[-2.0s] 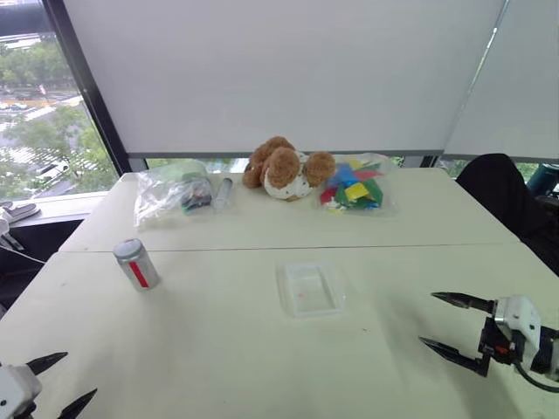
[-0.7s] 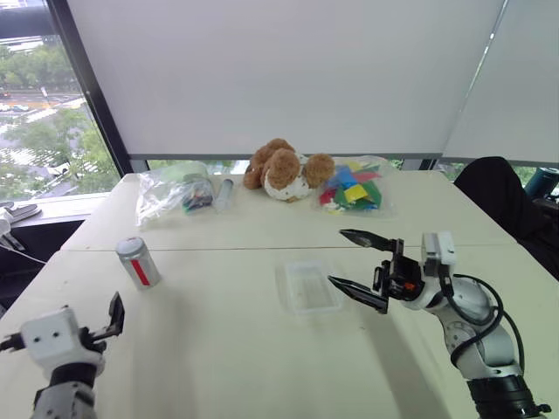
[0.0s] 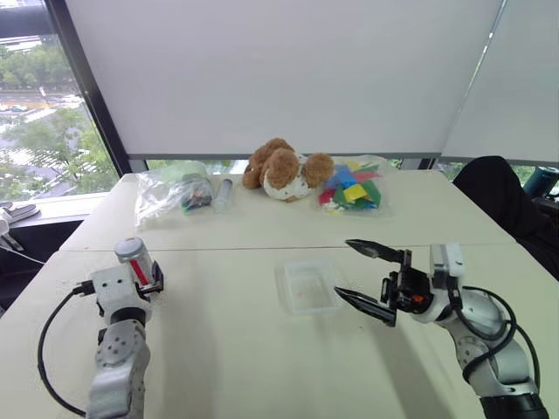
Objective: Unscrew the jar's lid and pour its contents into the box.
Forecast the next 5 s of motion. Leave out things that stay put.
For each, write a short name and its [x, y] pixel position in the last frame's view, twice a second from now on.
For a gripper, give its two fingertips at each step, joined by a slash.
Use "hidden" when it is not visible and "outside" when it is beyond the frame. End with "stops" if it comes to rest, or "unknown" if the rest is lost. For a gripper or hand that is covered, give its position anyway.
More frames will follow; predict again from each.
silver jar with red stripe: [137, 266] [137, 266] [178, 264] [218, 261] [259, 263] [276, 275] [281, 292] [275, 291] [271, 282] [271, 279] [270, 286]
round gray lid with red mark: [129, 248] [129, 248] [171, 243] [213, 238] [255, 238] [274, 250] [282, 266] [274, 265] [269, 258] [270, 254] [267, 261]
left gripper: [107, 271]/[155, 260] [114, 258]/[161, 249] [164, 253]/[197, 255] [214, 248]/[233, 262] [260, 248]/[270, 269] [276, 257]/[286, 282] [281, 272]/[289, 305] [275, 271]/[283, 304] [271, 265]/[281, 291] [271, 263]/[282, 287] [270, 269]/[280, 296]
right gripper: [345, 241]/[334, 287] [346, 248]/[335, 293] [331, 236]/[319, 281] [316, 224]/[304, 268] [284, 219]/[272, 261] [261, 224]/[245, 264] [258, 250]/[260, 285] [263, 229]/[278, 279] [260, 226]/[258, 273] [252, 226]/[244, 267] [284, 222]/[279, 259]

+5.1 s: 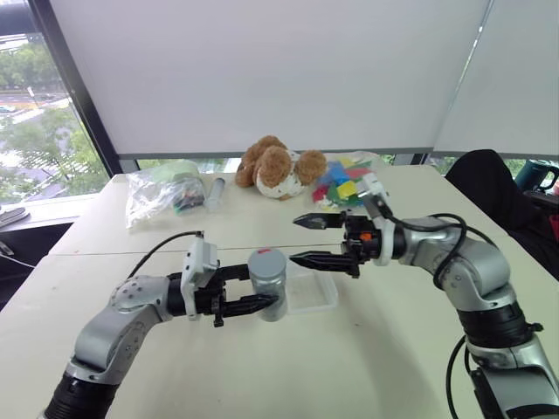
silver jar with red stripe: [269, 287] [271, 278] [273, 282] [271, 284] [269, 287] [271, 286] [266, 283] [249, 276] [243, 265] [259, 250] [284, 241]
round gray lid with red mark: [266, 263] [268, 254] [272, 258] [269, 260] [267, 263] [269, 263] [308, 262] [404, 265] [436, 304] stops
left gripper: [269, 271]/[279, 298] [272, 263]/[283, 287] [274, 265]/[285, 291] [272, 268]/[282, 293] [270, 271]/[280, 296] [272, 271]/[283, 296] [266, 268]/[277, 292] [251, 262]/[260, 284] [244, 252]/[253, 272] [261, 237]/[267, 259] [287, 234]/[294, 249]
right gripper: [293, 222]/[288, 258] [256, 223]/[253, 266] [246, 229]/[240, 271] [265, 232]/[261, 273] [280, 235]/[278, 275] [263, 240]/[262, 278] [295, 249]/[290, 274] [398, 253]/[383, 265] [445, 284]/[416, 292] [411, 271]/[391, 309] [396, 278]/[377, 316]

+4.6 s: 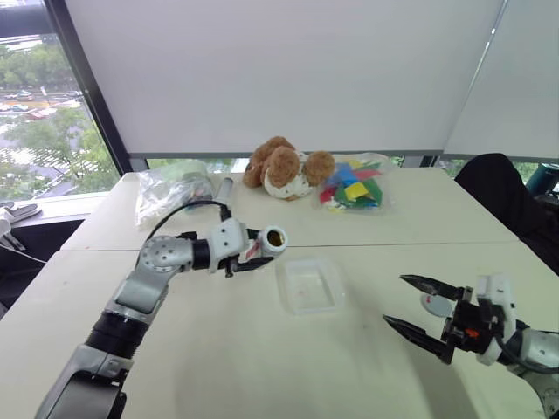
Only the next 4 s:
silver jar with red stripe: [265, 245] [288, 240] [307, 238] [258, 250] [209, 262] [153, 272] [136, 278] [119, 284] [108, 288]
left gripper: [268, 235]/[274, 258] [292, 234]/[299, 247] [310, 236]/[318, 240] [255, 245]/[269, 250] [201, 255]/[221, 261] [141, 268]/[166, 272] [119, 292]/[148, 299] [96, 316]/[130, 326] [100, 337]/[129, 367]
right gripper: [399, 277]/[383, 316] [395, 279]/[375, 316] [392, 280]/[369, 315] [382, 272]/[362, 309] [372, 265]/[355, 304] [367, 259]/[350, 301] [379, 272]/[364, 315] [391, 285]/[377, 329] [412, 294]/[401, 342]

